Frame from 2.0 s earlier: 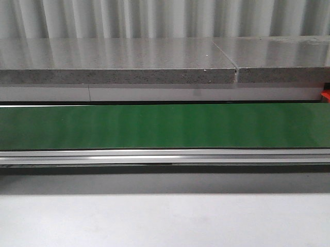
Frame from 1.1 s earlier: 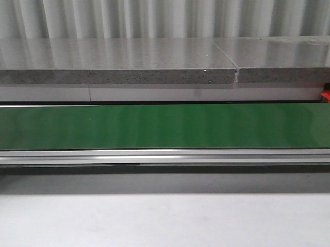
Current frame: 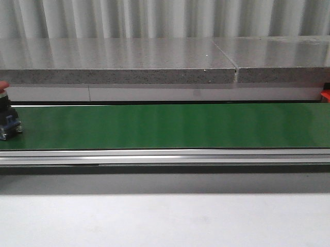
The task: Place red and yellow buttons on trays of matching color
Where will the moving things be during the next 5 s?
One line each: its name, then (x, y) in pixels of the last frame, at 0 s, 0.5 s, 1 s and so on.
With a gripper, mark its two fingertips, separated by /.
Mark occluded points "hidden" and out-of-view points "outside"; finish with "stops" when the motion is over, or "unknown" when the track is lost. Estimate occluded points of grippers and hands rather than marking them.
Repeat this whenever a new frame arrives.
red mushroom push button: (5, 111) (19, 110) (36, 110) (54, 110) (71, 109) (88, 109) (107, 109) (126, 109) (144, 109) (161, 109) (177, 108)
yellow mushroom push button: hidden hidden hidden hidden hidden hidden hidden hidden hidden (5, 107) (15, 105)

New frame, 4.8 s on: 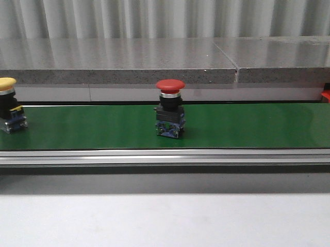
red mushroom push button: (171, 109) (187, 108) (204, 108) (222, 108) (240, 108) (253, 96) hidden hidden hidden hidden hidden
yellow mushroom push button: (9, 105) (23, 105) (38, 105) (55, 104) (72, 104) (90, 104) (107, 104) (124, 104) (141, 103) (157, 103) (174, 103)
robot's right gripper: outside outside outside (277, 81)/(307, 83) (230, 106)/(260, 104) (234, 103)/(250, 102) outside outside outside outside outside

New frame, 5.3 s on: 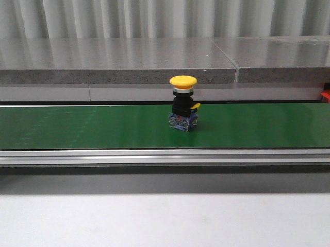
yellow mushroom push button: (184, 103) (201, 103) (218, 103) (235, 103) (253, 103) (271, 102) (285, 101) (290, 101) hidden hidden hidden
robot's right gripper: outside outside outside outside (307, 78)/outside (273, 106)/(301, 99) (276, 106)/(295, 103) (297, 83)/(314, 81) outside stops

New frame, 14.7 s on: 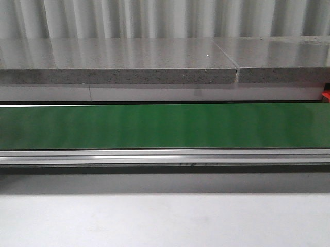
red push button with yellow tab: hidden hidden (3, 117) (11, 109) (28, 109) (46, 108) (64, 108) (82, 108) (101, 108) (120, 108) (138, 108)

